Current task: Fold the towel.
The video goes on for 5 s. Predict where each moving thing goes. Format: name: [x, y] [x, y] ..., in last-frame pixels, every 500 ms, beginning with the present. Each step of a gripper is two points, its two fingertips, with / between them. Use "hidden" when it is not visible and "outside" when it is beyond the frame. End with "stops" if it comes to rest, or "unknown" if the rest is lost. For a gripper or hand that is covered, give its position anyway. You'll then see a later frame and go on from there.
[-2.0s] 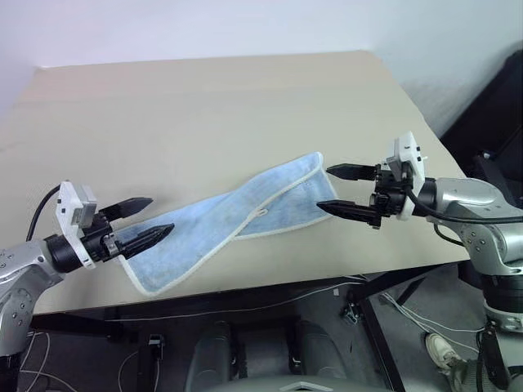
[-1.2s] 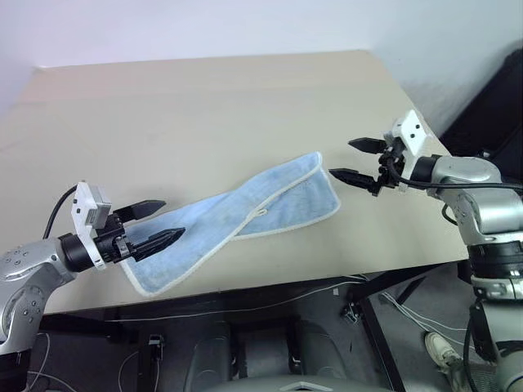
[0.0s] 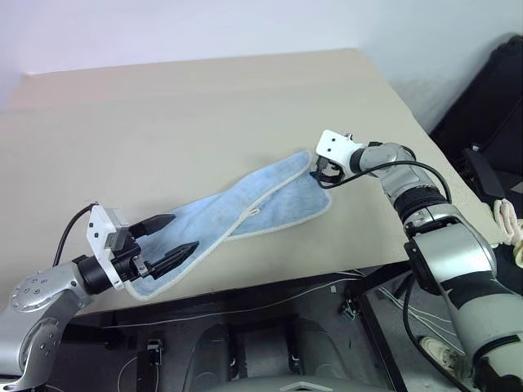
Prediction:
light blue towel: [223, 219] [223, 219] [225, 211] [230, 190] [237, 168] [238, 167] [238, 171] [239, 171] [228, 142] [214, 105] [219, 117]
left gripper: [176, 216]/[199, 243] [173, 220]/[198, 247] [173, 222]/[198, 249] [174, 223]/[198, 250] [167, 221]/[190, 252] [191, 241]/[209, 276] [203, 235]/[220, 268] [204, 256]/[207, 261] [148, 176]/[151, 179] [79, 75]/[82, 78] [88, 96]/[91, 99]
right gripper: [324, 156]/[310, 173] [306, 158]/[301, 167] [305, 136]/[303, 140] [305, 75]/[302, 80] [311, 42]/[308, 47] [312, 42]/[310, 48] [313, 53]/[311, 58] [315, 56]/[312, 61] [326, 48]/[323, 53] [340, 37]/[337, 42] [348, 74]/[346, 78]

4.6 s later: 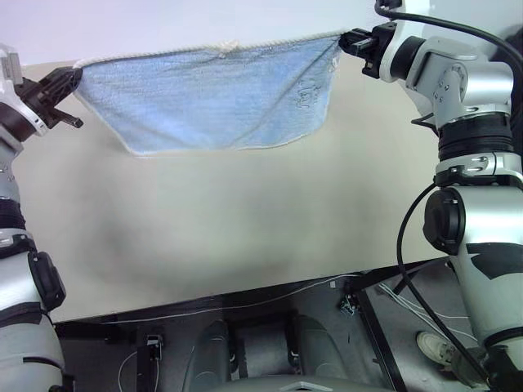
light blue towel: [212, 96] [220, 123] [228, 149] [238, 177] [234, 194] [230, 211] stops
left gripper: [80, 69]/[83, 71] [91, 103]/[93, 106] [101, 137]/[104, 141] [108, 176]/[111, 180] [108, 192]/[111, 196] [108, 208]/[111, 211] [117, 192]/[120, 195] [126, 189]/[130, 193] [124, 177]/[131, 187] [119, 158]/[137, 181] [169, 174]/[184, 204]
right gripper: [341, 38]/[338, 42] [350, 83]/[348, 87] [360, 129]/[357, 132] [365, 191]/[362, 194] [364, 203]/[360, 206] [362, 214]/[359, 218] [352, 196]/[349, 199] [338, 187]/[335, 191] [343, 186]/[338, 191] [357, 191]/[346, 200] [352, 209]/[347, 200]

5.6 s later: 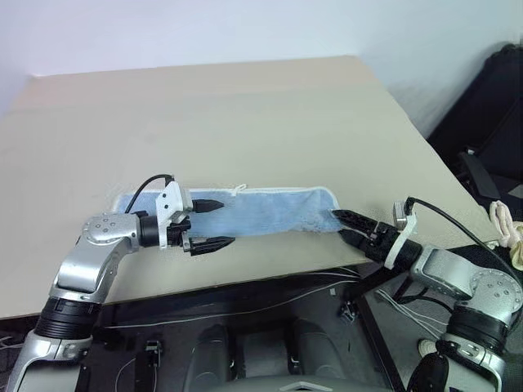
light blue towel: [225, 212] [228, 214] [234, 214] [239, 212] [221, 212] [210, 212] [205, 213] stops
left gripper: [224, 205]/[235, 238] [224, 206]/[235, 240] [222, 207]/[233, 241] [223, 209]/[234, 242] [221, 209]/[232, 242] [202, 201]/[216, 234] [181, 187]/[196, 216] [221, 188]/[229, 207] [250, 200]/[254, 209] [256, 222]/[258, 225] [233, 220]/[236, 227]
right gripper: [338, 232]/[332, 212] [344, 228]/[338, 216] [350, 224]/[348, 221] [356, 209]/[353, 206] [299, 199]/[296, 197] [251, 209]/[249, 209] [241, 217]/[239, 219] [259, 200]/[256, 202] [268, 186]/[266, 189] [263, 190]/[260, 192] [260, 198]/[256, 202]

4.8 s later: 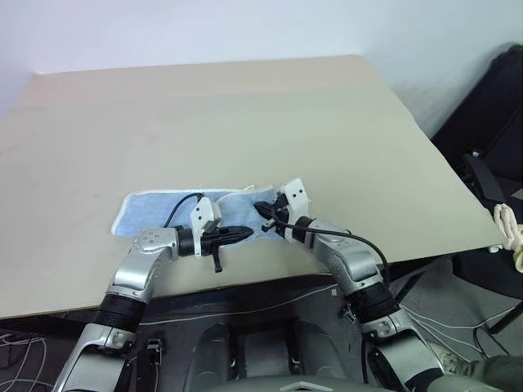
light blue towel: [201, 215] [201, 215] [201, 215] [201, 215] [201, 215] [202, 215] [205, 215] [231, 209] [244, 213] [248, 213] [250, 212]
left gripper: [252, 229]/[253, 232] [204, 206]/[210, 219] [136, 205]/[156, 220] [109, 252]/[135, 246] [119, 232]/[132, 220] [128, 224]/[134, 217] [141, 211]/[143, 208] [207, 207]/[209, 205] [250, 215]/[253, 213] [269, 212]/[272, 210] [270, 209]/[278, 210]
right gripper: [256, 203]/[253, 205] [266, 192]/[261, 198] [266, 184]/[256, 211] [261, 172]/[253, 207] [270, 178]/[261, 212] [275, 178]/[265, 212] [278, 176]/[266, 210] [293, 171]/[278, 203] [310, 169]/[290, 198] [314, 173]/[293, 201] [314, 175]/[294, 203]

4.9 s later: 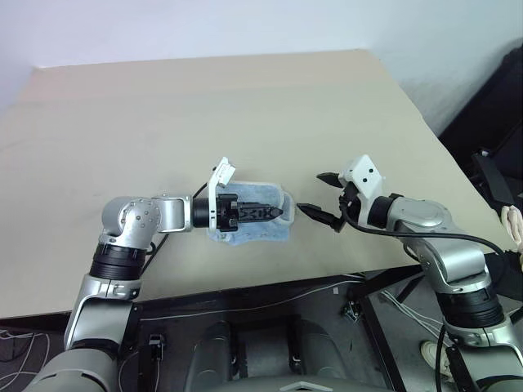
light blue towel: [250, 212] [249, 212] [249, 212] [248, 213] [245, 214] [243, 215] [243, 215] [235, 214] [238, 215] [306, 150] [356, 146]
left gripper: [278, 215]/[284, 212] [240, 186]/[254, 205] [229, 183]/[237, 195] [230, 189]/[235, 195] [214, 192]/[227, 207] [201, 203]/[221, 223] [195, 208]/[216, 228] [191, 206]/[214, 227] [191, 200]/[215, 220] [191, 193]/[215, 213] [203, 192]/[227, 213]
right gripper: [316, 176]/[297, 204] [303, 175]/[284, 197] [275, 177]/[267, 186] [263, 182]/[259, 187] [278, 186]/[269, 195] [294, 201]/[282, 212] [280, 215]/[272, 215] [263, 211]/[254, 206] [262, 215]/[259, 213] [320, 148]/[318, 145] [371, 154]/[372, 149]

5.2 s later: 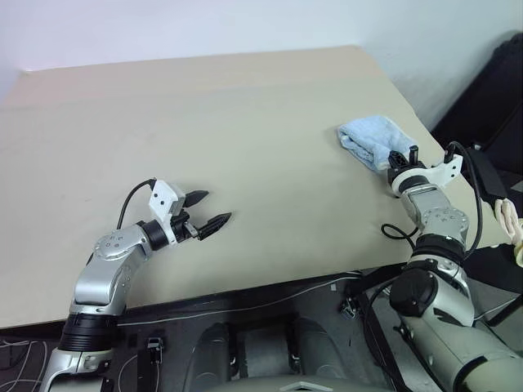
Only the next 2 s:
light blue towel: [377, 145] [366, 152] stops
left gripper: [208, 192]/[231, 213] [210, 191]/[233, 212] [202, 193]/[224, 213] [190, 196]/[212, 216] [176, 200]/[199, 220]
right gripper: [391, 157]/[393, 151] [372, 166]/[372, 161] [352, 172]/[343, 173] [336, 178]/[318, 188] [311, 176]/[287, 198]

